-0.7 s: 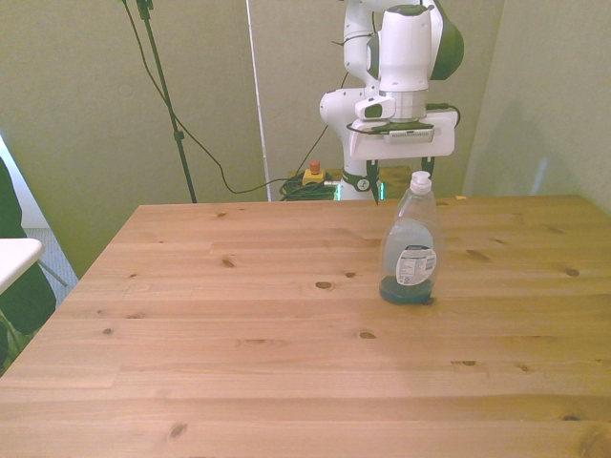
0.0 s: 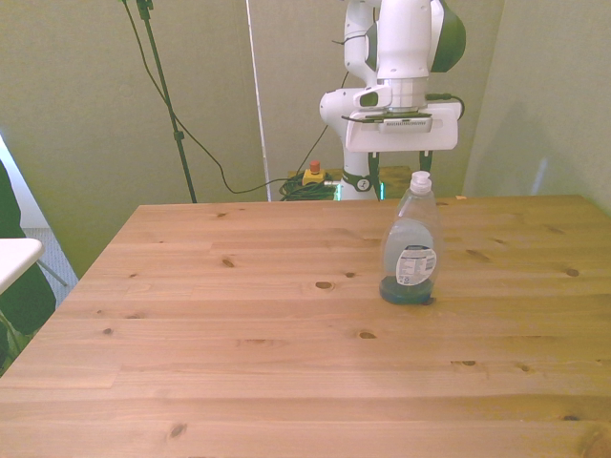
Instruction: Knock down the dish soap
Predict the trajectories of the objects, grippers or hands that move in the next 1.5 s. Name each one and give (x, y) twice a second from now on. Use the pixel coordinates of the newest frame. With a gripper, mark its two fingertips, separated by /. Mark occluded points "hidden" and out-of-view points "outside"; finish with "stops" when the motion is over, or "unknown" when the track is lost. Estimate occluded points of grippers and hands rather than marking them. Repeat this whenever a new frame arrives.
clear dish soap bottle: (411, 245) (411, 245) (411, 245) (427, 318)
robot gripper: (378, 200)/(421, 199) (387, 209)/(414, 210) (392, 221)/(402, 221) (414, 254)/(420, 254)

